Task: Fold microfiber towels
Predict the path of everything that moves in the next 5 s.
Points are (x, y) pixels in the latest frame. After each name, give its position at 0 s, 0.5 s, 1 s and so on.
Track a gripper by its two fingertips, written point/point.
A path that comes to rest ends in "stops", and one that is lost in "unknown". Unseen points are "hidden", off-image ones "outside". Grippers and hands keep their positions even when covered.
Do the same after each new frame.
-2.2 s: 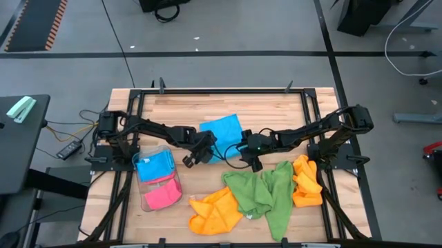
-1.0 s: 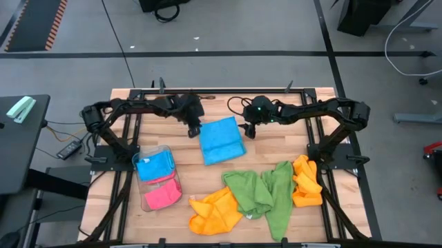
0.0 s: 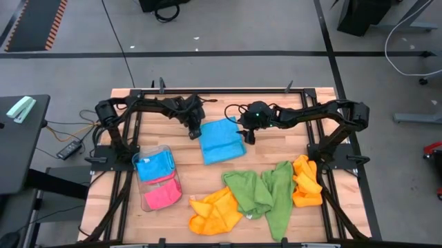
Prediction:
robot's left gripper: (200, 130)/(201, 131) (202, 131)/(202, 131) (202, 131)/(202, 131) (201, 126)/(201, 127) (202, 122)/(202, 123) (206, 121)/(206, 122) (207, 131)/(207, 131) (207, 137)/(207, 137) (207, 140)/(207, 141) (207, 139)/(207, 143) (203, 137)/(202, 143)
robot's right gripper: (236, 133)/(237, 122) (229, 126)/(231, 116) (231, 125)/(232, 116) (233, 126)/(233, 124) (234, 119)/(234, 119) (236, 119)/(236, 119) (236, 123)/(236, 123) (239, 130)/(239, 130) (241, 136)/(241, 135) (246, 144)/(243, 139) (251, 140)/(249, 135)

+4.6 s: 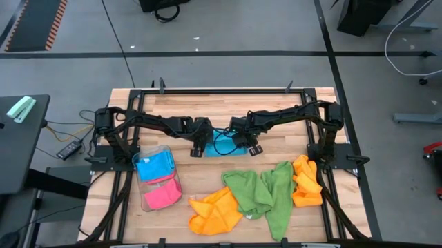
robot's left gripper: (207, 138)/(207, 143) (204, 136)/(203, 142) (206, 130)/(207, 134) (208, 130)/(210, 138) (208, 134)/(209, 140) (208, 136)/(208, 140) (209, 138)/(209, 141) (210, 134)/(210, 135) (211, 131)/(210, 132) (210, 134)/(210, 135) (211, 138)/(210, 140)
robot's right gripper: (246, 144)/(244, 139) (250, 138)/(249, 133) (239, 129)/(239, 124) (238, 132)/(237, 124) (239, 133)/(239, 124) (242, 136)/(242, 128) (242, 136)/(242, 134) (242, 130)/(242, 129) (242, 127)/(242, 127) (241, 126)/(241, 125) (241, 130)/(241, 129)

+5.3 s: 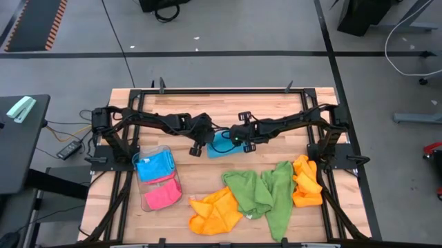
robot's left gripper: (211, 141)/(211, 142) (211, 135)/(210, 140) (213, 146)/(212, 150) (212, 146)/(211, 147) (210, 140)/(207, 147) (209, 140)/(207, 143) (206, 131)/(206, 132) (206, 135)/(206, 136) (208, 137)/(207, 141) (212, 137)/(211, 142) (213, 147)/(212, 150)
robot's right gripper: (242, 130)/(242, 130) (242, 132)/(242, 132) (242, 132)/(242, 131) (242, 131)/(242, 130) (242, 131)/(242, 131) (241, 132)/(241, 131) (241, 131)/(241, 130) (241, 133)/(240, 129) (244, 129)/(244, 122) (236, 129)/(236, 122) (228, 137)/(228, 131)

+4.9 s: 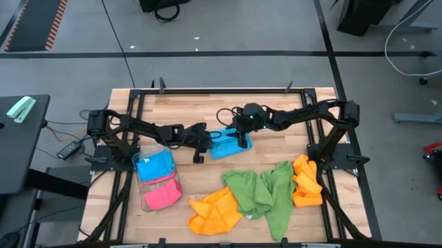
robot's left gripper: (213, 144)/(213, 148) (213, 151)/(212, 153) (215, 136)/(215, 138) (210, 148)/(210, 149) (216, 150)/(215, 153) (219, 156)/(215, 165) (218, 155)/(216, 161) (219, 153)/(219, 154) (219, 150)/(219, 151) (220, 156)/(219, 160) (219, 146)/(220, 152)
robot's right gripper: (226, 136)/(226, 129) (232, 140)/(232, 135) (232, 142)/(232, 136) (234, 143)/(235, 137) (235, 142)/(235, 136) (235, 144)/(235, 138) (234, 148)/(233, 141) (233, 155)/(232, 148) (232, 154)/(230, 145) (234, 148)/(233, 146) (235, 148)/(234, 146)

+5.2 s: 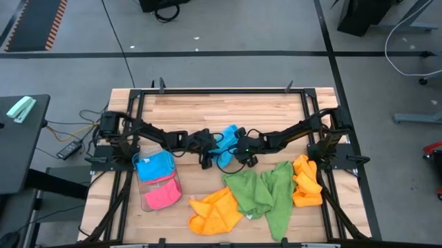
blue microfiber towel: (226, 145) (224, 149) (225, 152) (225, 158) stops
robot's left gripper: (220, 149)/(220, 155) (220, 152)/(220, 156) (221, 153)/(221, 157) (215, 156)/(215, 159) (216, 158)/(216, 160) (216, 159)/(216, 161) (217, 159)/(216, 161) (216, 160)/(216, 162) stops
robot's right gripper: (236, 148)/(235, 147) (230, 150)/(230, 149) (237, 156)/(236, 154) (241, 161)/(240, 159) (238, 163)/(238, 161) (236, 164)/(235, 163) (232, 160)/(232, 159) (231, 159)/(230, 156) (231, 157)/(228, 150) stops

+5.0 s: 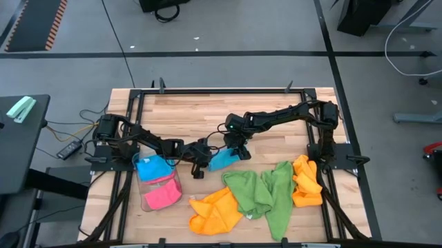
robot's left gripper: (215, 161)/(214, 164) (214, 161)/(213, 164) (207, 161)/(207, 163) (219, 167)/(219, 169) (224, 163)/(225, 165) (220, 159)/(221, 162) (216, 157)/(217, 162) stops
robot's right gripper: (231, 156)/(228, 149) (232, 157)/(229, 150) (233, 157)/(230, 150) (233, 158)/(230, 151) (232, 158)/(229, 150) (232, 158)/(230, 150) (232, 158)/(230, 150) (227, 148)/(224, 140) (224, 158)/(222, 150) (229, 160)/(228, 151) (230, 161)/(230, 151)

